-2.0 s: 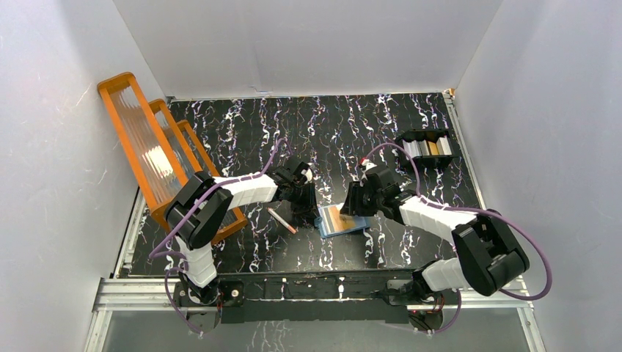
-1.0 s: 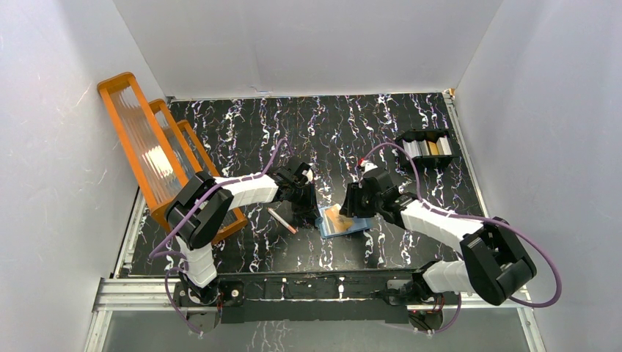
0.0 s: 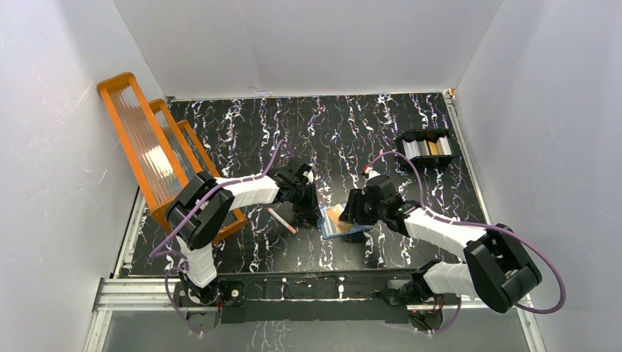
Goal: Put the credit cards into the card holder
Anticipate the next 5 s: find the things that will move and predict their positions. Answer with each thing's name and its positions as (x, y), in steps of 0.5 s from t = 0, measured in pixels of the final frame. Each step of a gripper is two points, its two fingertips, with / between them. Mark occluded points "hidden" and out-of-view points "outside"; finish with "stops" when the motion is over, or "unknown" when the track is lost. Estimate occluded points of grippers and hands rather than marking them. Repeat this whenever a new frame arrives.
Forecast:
robot's right gripper: (340, 218)/(351, 219) (342, 219)/(352, 219) (337, 222)/(346, 224) (337, 221)/(346, 222) (353, 204)/(372, 207) (352, 211)/(366, 215) (349, 208)/(354, 210) (345, 206)/(349, 208) (333, 213)/(339, 215) (336, 217)/(337, 217) (343, 209)/(345, 210)

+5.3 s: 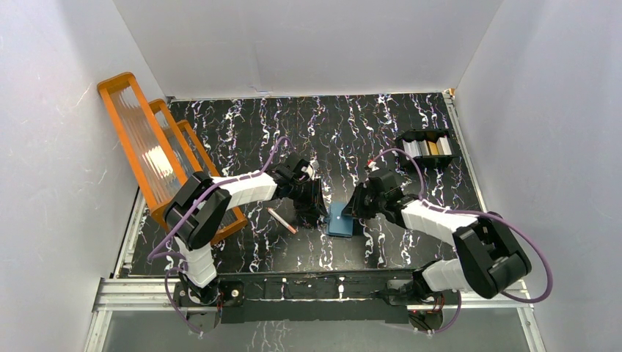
robot's right gripper: (343, 212)/(345, 213) (337, 211)/(339, 212) (333, 212)/(337, 213) (329, 217)/(335, 219) (326, 218)/(331, 220) (326, 220)/(332, 223) (331, 222)/(331, 222) (333, 221)/(333, 221) (333, 221)/(333, 221) (336, 218)/(336, 218) (337, 215)/(337, 215)

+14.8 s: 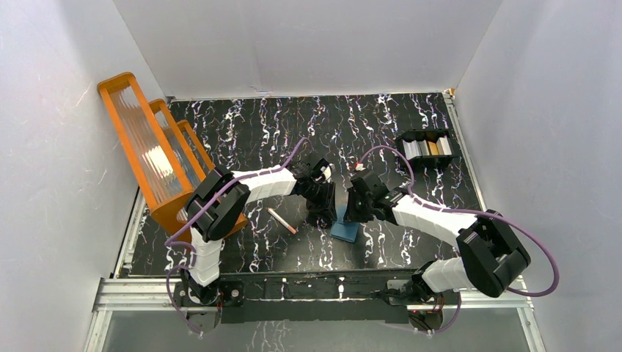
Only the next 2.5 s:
robot's left gripper: (329, 219)/(336, 219) (329, 219)/(336, 219) (329, 219)/(336, 218) (310, 174)/(331, 174) (285, 161)/(314, 163) (278, 172)/(306, 174)
robot's right gripper: (345, 219)/(346, 219) (345, 218)/(345, 218) (343, 213)/(344, 213) (344, 174)/(365, 174) (357, 168)/(385, 170) (362, 170)/(389, 173)

